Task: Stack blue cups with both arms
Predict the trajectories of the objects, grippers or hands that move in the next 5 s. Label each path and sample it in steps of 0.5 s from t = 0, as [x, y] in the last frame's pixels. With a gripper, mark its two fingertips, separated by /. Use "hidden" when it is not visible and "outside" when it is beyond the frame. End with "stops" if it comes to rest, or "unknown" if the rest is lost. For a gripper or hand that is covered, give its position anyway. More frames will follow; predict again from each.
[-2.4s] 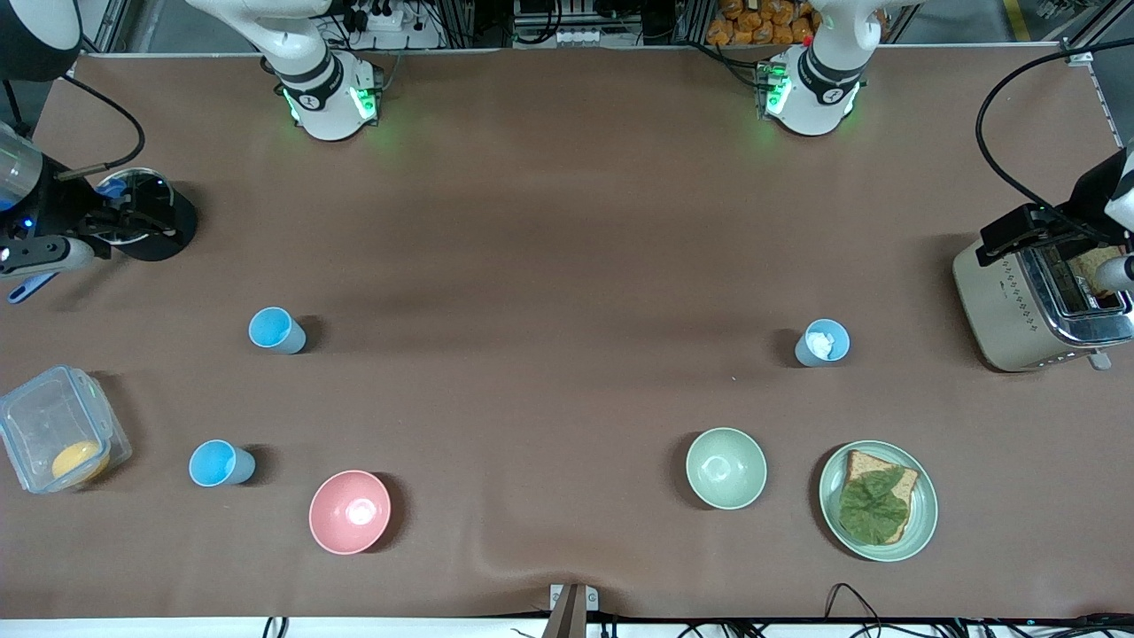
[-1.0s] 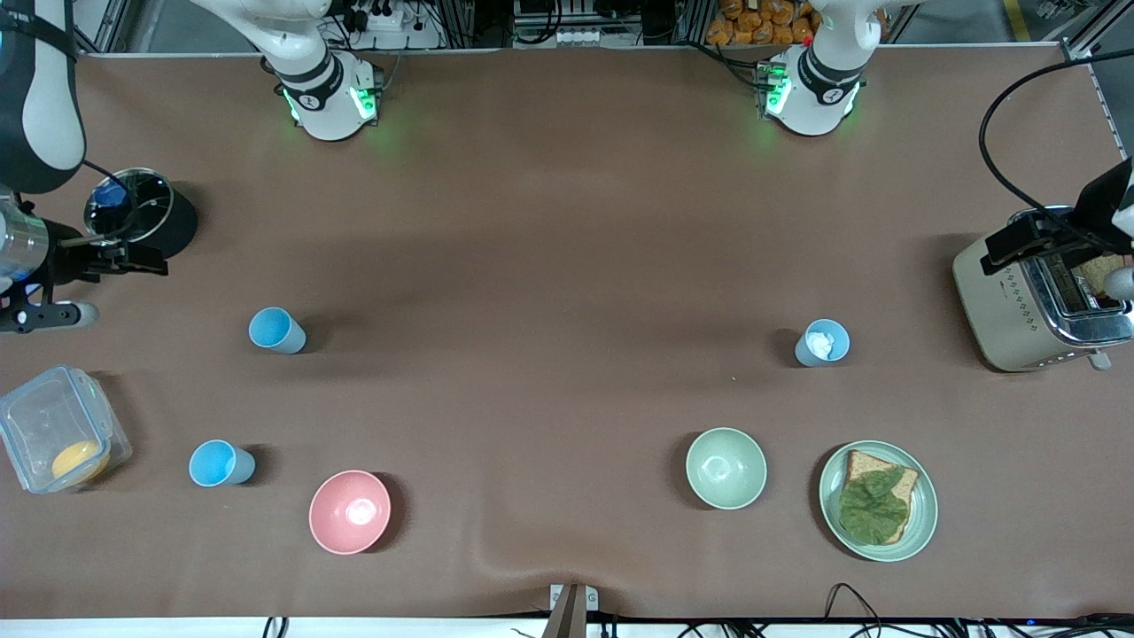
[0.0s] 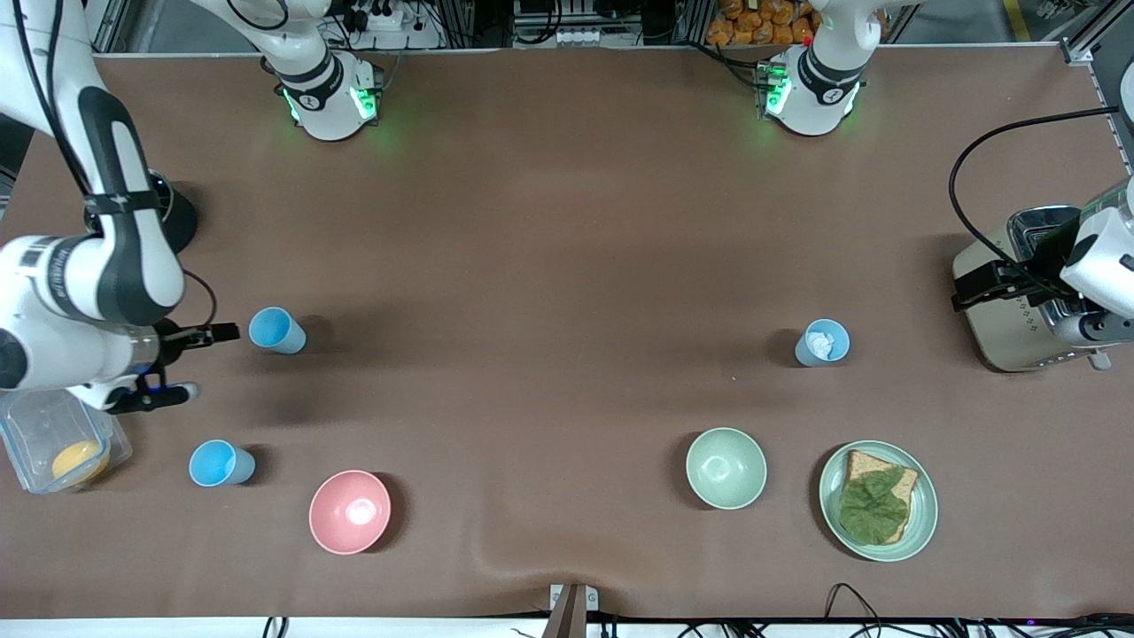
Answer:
blue cup: [276, 330] [276, 330] [276, 330] [273, 331] [269, 331] [270, 331] [275, 331] [275, 331] [282, 329] [299, 326] [323, 323]
robot's left gripper: [958, 306]/[1026, 300] [947, 307]/[1014, 302] [927, 306]/[991, 298] [914, 311]/[977, 303] [888, 323]/[946, 315] [860, 328]/[913, 320] [849, 334]/[899, 326] [829, 337]/[876, 331] [824, 329]/[869, 323] stops
robot's right gripper: [184, 341]/[233, 332] [226, 337]/[271, 328] [237, 329]/[279, 322] [243, 331]/[263, 328] [247, 336]/[249, 336] [252, 333]/[254, 333] [254, 333]/[256, 333] [255, 332]/[256, 332] [258, 331]/[260, 331] [281, 327]/[282, 327] [304, 323]/[305, 323]

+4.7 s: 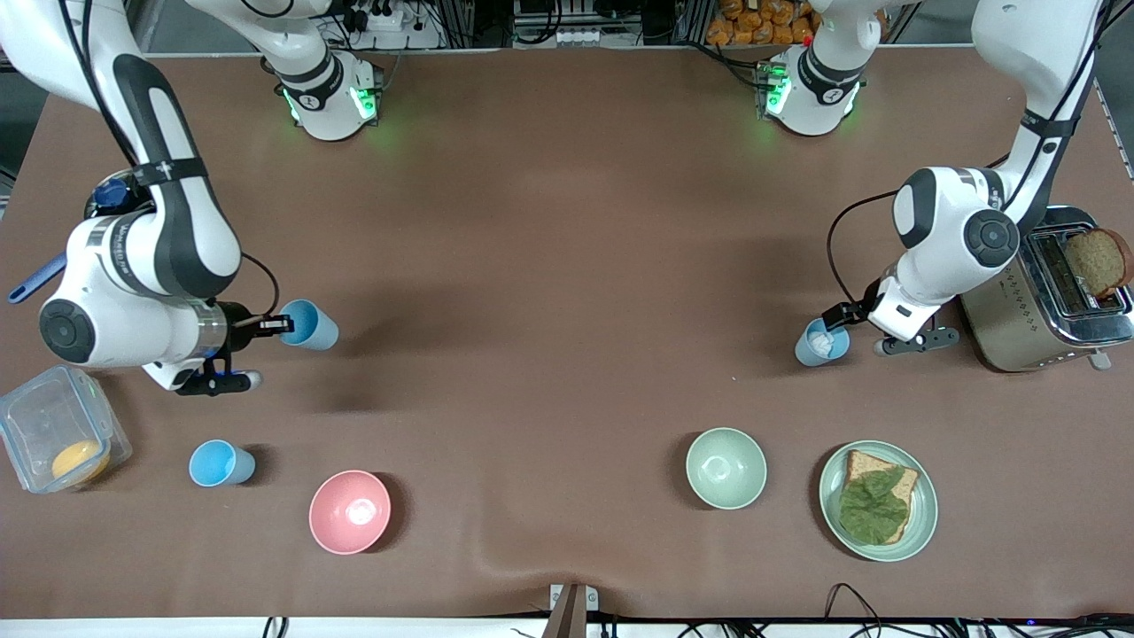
blue cup: [308, 324] [327, 322] [331, 321] [332, 321] [338, 320] [343, 319] [368, 316] [427, 305] [502, 283] [548, 270] [565, 273]
pale blue cup with white inside: [822, 344] [823, 341] [820, 341] [789, 349] [705, 322] [622, 295] [572, 281] stops
robot's left gripper: [829, 328]/[873, 320] [829, 332]/[864, 326] [843, 344]/[845, 344] [805, 356]/[807, 355] [690, 325]/[692, 324] [609, 280]/[610, 280] [581, 284]/[588, 282] [580, 291]/[620, 280] [689, 343]/[744, 319] [808, 352]/[873, 331] [910, 318]/[982, 300]
robot's right gripper: [289, 325]/[291, 325] [311, 321]/[313, 321] [312, 320]/[313, 320] [312, 319]/[313, 319] [312, 319]/[314, 319] [313, 319]/[315, 319] [341, 314]/[342, 314] [407, 299]/[409, 299] [489, 267]/[490, 268] [541, 263]/[542, 264] [549, 262]/[551, 263]

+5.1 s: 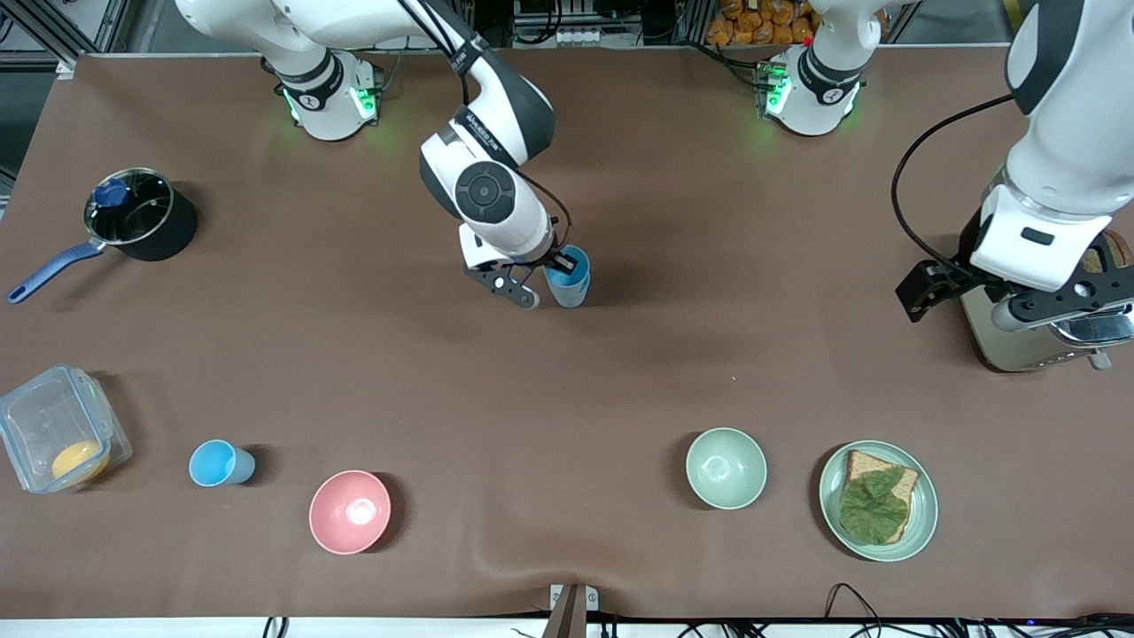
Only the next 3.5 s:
robot's left gripper: [914, 316]/[986, 298] [961, 313]/[1034, 298] [984, 298]/[1058, 288] [992, 285]/[1068, 274] [977, 284]/[1051, 276] [973, 284]/[1047, 277] [962, 283]/[1036, 277] [959, 284]/[1032, 278]
robot's right gripper: [550, 261]/[552, 262] [551, 259]/[556, 261] [472, 258]/[512, 276] [345, 286]/[397, 298] [213, 292]/[269, 289] [129, 267]/[196, 260] [88, 246]/[160, 242] [76, 249]/[148, 247]

